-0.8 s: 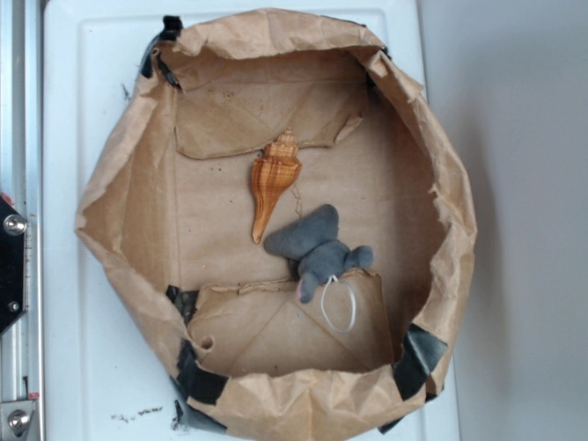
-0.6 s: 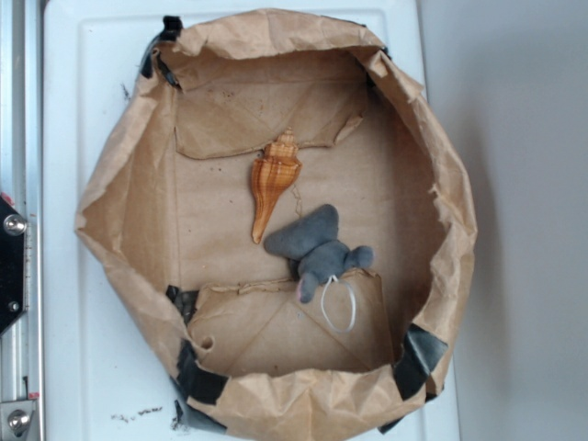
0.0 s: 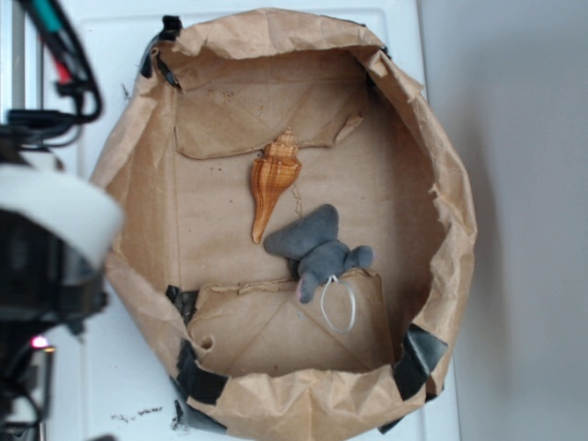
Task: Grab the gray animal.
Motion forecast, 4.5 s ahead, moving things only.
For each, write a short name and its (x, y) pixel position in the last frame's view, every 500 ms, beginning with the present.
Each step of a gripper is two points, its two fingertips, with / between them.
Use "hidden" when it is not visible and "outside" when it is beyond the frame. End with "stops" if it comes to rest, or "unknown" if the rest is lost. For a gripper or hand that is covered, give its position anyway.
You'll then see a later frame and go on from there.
black robot gripper: outside (137, 224)/(230, 240) (200, 194)/(279, 220) (247, 201)/(316, 230) (265, 229)/(331, 254) (266, 241)/(332, 257) (276, 247)/(341, 254) (286, 253)/(345, 251) (298, 252)/(334, 249) (311, 248)/(341, 244)

